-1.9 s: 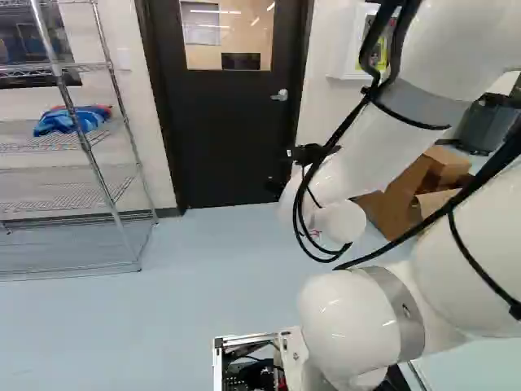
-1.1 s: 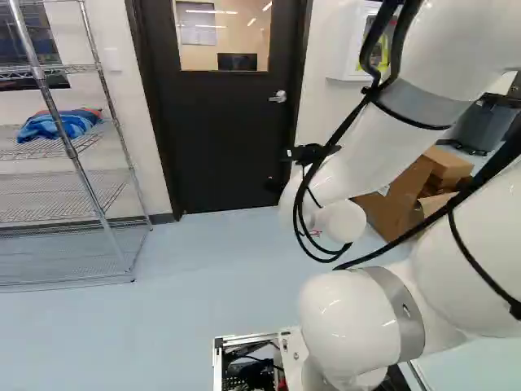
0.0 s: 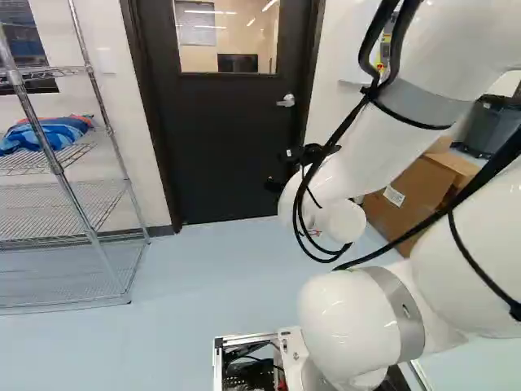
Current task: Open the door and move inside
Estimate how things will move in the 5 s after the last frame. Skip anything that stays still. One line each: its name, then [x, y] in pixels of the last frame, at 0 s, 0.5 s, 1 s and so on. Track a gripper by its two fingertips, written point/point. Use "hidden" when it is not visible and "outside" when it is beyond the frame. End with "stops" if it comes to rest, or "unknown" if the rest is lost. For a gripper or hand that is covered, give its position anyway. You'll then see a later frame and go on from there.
black door with window: [228, 105] [228, 108] [228, 112] [230, 115] [230, 118] [230, 121] [231, 124] [230, 127] [228, 129] stops

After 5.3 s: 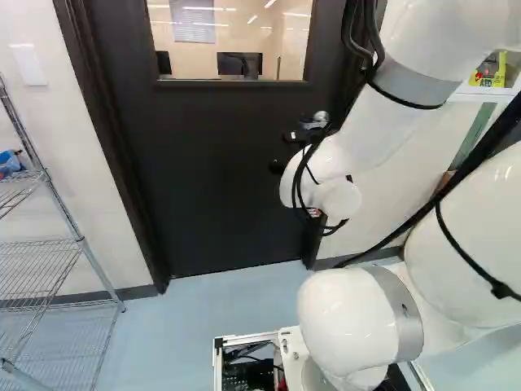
robot's right gripper: [275, 161]/[309, 160] [278, 148]/[312, 148] [277, 136]/[312, 137] [278, 125]/[312, 126] [279, 114]/[312, 115] [279, 109]/[311, 110] [279, 114]/[311, 115] [279, 122]/[310, 123] [278, 131]/[309, 131] [277, 139]/[307, 140] [279, 144]/[308, 146]

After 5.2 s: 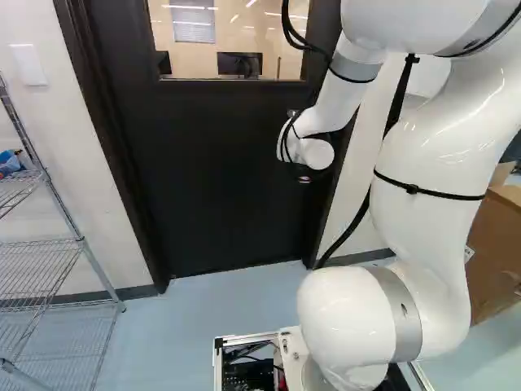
black door with window: [226, 129] [225, 128] [223, 127] [221, 126] [217, 125] [213, 123] [210, 122] [207, 121] [202, 119] [197, 118] [194, 117]
robot's right gripper: [282, 143]/[312, 147] [283, 140]/[311, 146] [279, 137]/[306, 143] [271, 134]/[297, 140] [262, 131]/[287, 137] [252, 129]/[277, 135] [243, 129]/[267, 134] [229, 129]/[254, 131] [225, 129]/[249, 130] [232, 131]/[258, 132] [239, 133]/[265, 134]

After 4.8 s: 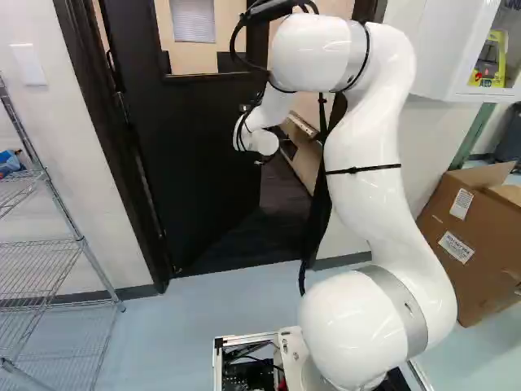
robot's right gripper: [237, 132]/[263, 133] [242, 135]/[268, 136] [246, 139]/[273, 138] [253, 143]/[281, 142] [261, 147]/[290, 146] [266, 152]/[298, 151] [263, 158]/[295, 154] stops

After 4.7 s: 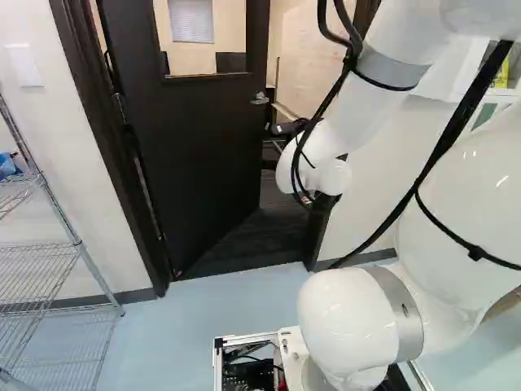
black door with window: [193, 118] [195, 120] [223, 121] [236, 122] [239, 125] [242, 127] [246, 129] [238, 133] [230, 137] [224, 141] [223, 145]

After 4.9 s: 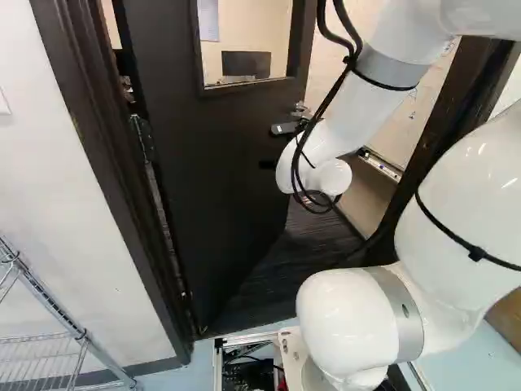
black door with window: [223, 145] [224, 148] [225, 149] [225, 149] [219, 147] [211, 145] [202, 143] [191, 141] [179, 140] [169, 139] [160, 140]
robot's right gripper: [263, 159]/[295, 154] [263, 159]/[295, 154] [262, 158]/[293, 153] [258, 155]/[289, 152] [250, 152]/[281, 150] [238, 150]/[268, 147] [226, 148]/[255, 145] [214, 147]/[243, 143] [201, 146]/[231, 141] [188, 147]/[218, 141] [178, 147]/[207, 140]

